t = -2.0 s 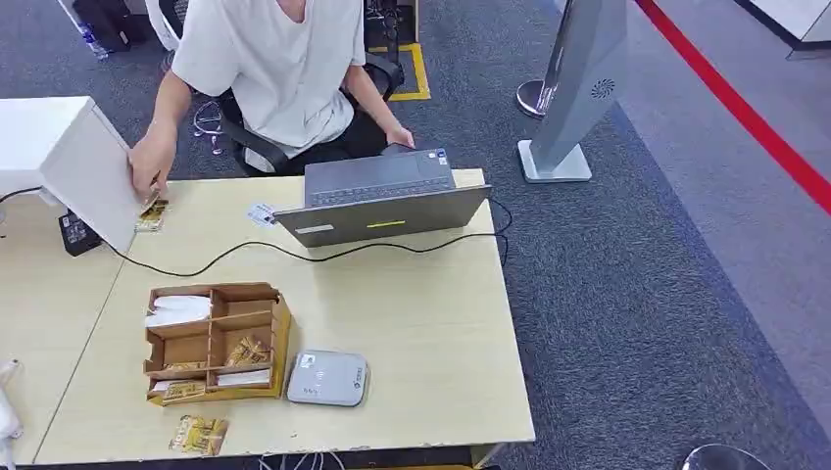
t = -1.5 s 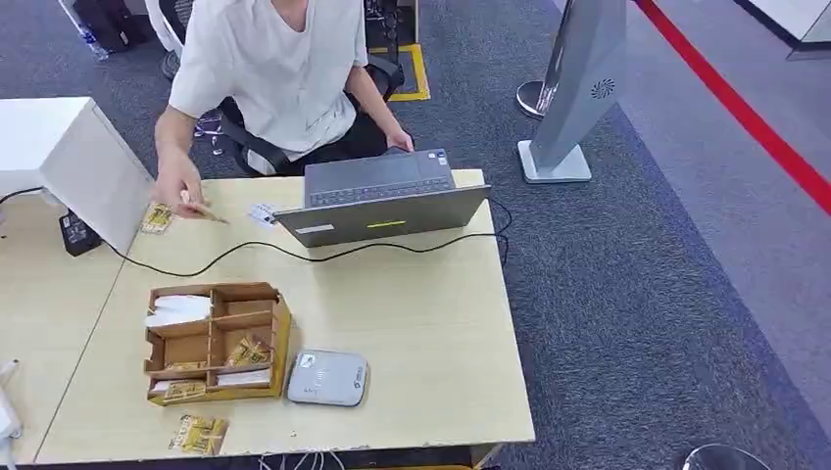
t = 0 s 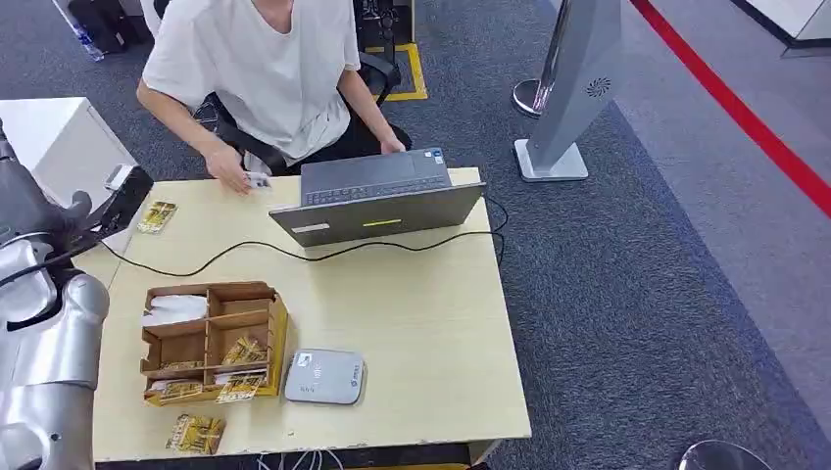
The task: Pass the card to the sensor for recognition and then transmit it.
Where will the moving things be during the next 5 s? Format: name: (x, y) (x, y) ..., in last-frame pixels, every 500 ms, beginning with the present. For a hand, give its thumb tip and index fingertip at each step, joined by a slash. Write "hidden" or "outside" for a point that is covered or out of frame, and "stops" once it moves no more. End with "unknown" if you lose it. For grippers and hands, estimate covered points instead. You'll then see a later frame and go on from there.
white ID card: (256, 180) (101, 178) (87, 176) (72, 168) (75, 173) (204, 179) (331, 260) (334, 307) (336, 354) (333, 361) (330, 369)
robot hand: (82, 196)/(0, 122) (88, 198)/(12, 126) (78, 190)/(33, 146) (66, 179)/(59, 169) (74, 183)/(69, 170) (203, 199)/(200, 178) (323, 270)/(328, 256) (330, 312)/(337, 295) (336, 354)/(345, 335) (332, 359)/(342, 338) (328, 363)/(338, 341)
human hand on the left: (247, 178)/(245, 191) (98, 173)/(87, 188) (84, 171)/(77, 186) (140, 115)/(140, 126) (305, 3)/(313, 0) outside (306, 1)/(321, 0) (309, 1)/(325, 0) stops

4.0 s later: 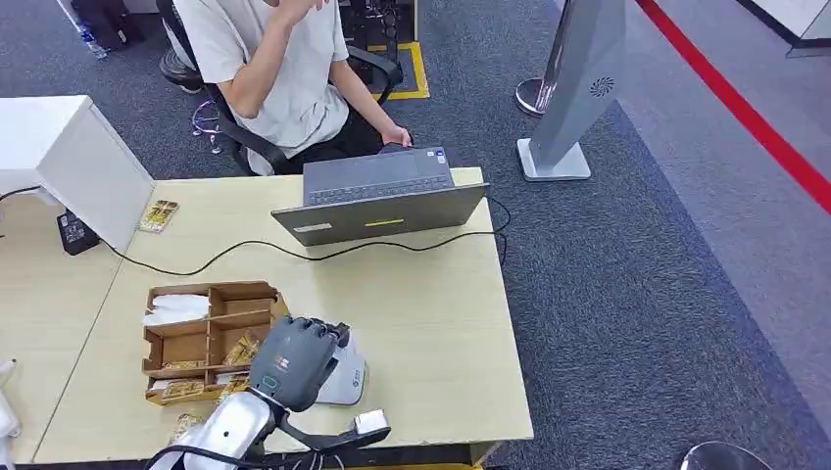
white ID card: (336, 354) (333, 361) (330, 369) (331, 372) (280, 298) (163, 115) (136, 120) (136, 136) (166, 162) (204, 192) (226, 210)
robot hand: (336, 354)/(345, 335) (332, 359)/(342, 338) (328, 363)/(338, 341) (329, 366)/(340, 347) (278, 292)/(286, 272) (157, 127)/(158, 107) (124, 128)/(121, 112) (125, 141)/(125, 127) (156, 167)/(147, 128) (194, 198)/(173, 128) (223, 256)/(203, 168)
human hand on the left: (312, 1)/(328, 0) (312, 1)/(328, 0) (312, 1)/(327, 0) (312, 1)/(326, 0) (316, 2)/(328, 1) (316, 2)/(327, 2) (191, 114)/(206, 137) (135, 130)/(141, 153) (168, 142)/(167, 162) (220, 158)/(211, 175) (251, 168)/(238, 183)

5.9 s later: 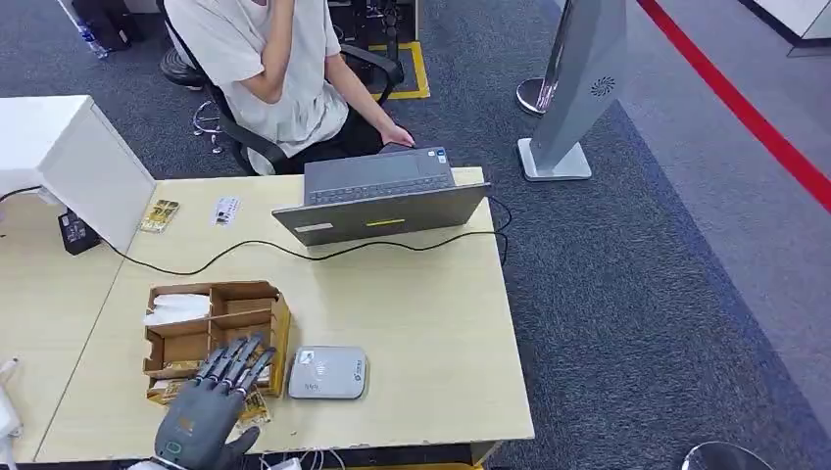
yellow printed card: (251, 408) (253, 421) (255, 434) stops
yellow printed card: (184, 388) hidden hidden (184, 388) (184, 388) (184, 388) (184, 388) (184, 388) (184, 387) (184, 384) (175, 364)
robot hand: (253, 432)/(271, 352) (238, 430)/(249, 350) (223, 428)/(227, 348) (200, 422)/(197, 340) (184, 421)/(175, 339) (184, 421)/(172, 339) (189, 416)/(175, 336) (191, 407)/(181, 346) (188, 396)/(186, 369) (186, 391)/(188, 378) (179, 367)/(180, 353)

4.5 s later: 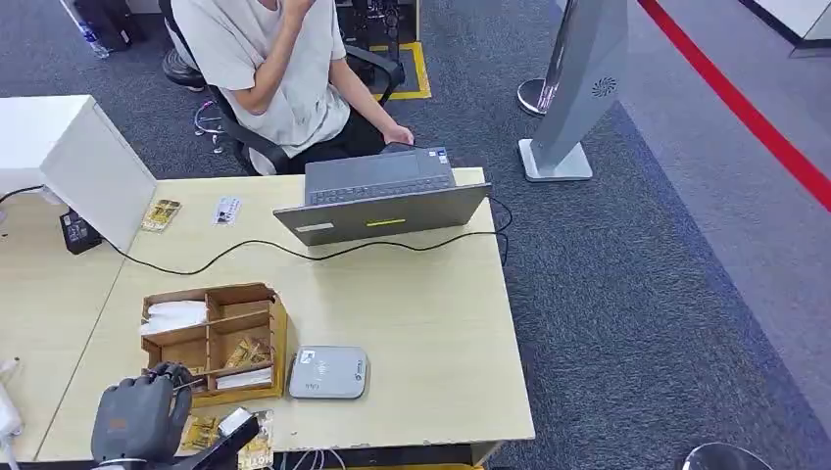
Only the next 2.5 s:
yellow printed card: (184, 384) (175, 364) (138, 243) (148, 141) (216, 165) (261, 201)
robot hand: (186, 391)/(188, 378) (179, 367)/(180, 353) (153, 249)/(156, 236) (146, 150)/(145, 136) (164, 164)/(125, 97) (156, 197)/(93, 109)
human hand on the left: outside outside (248, 131)/(244, 157) (166, 119)/(167, 137) (209, 157)/(210, 174) (264, 192)/(261, 213)

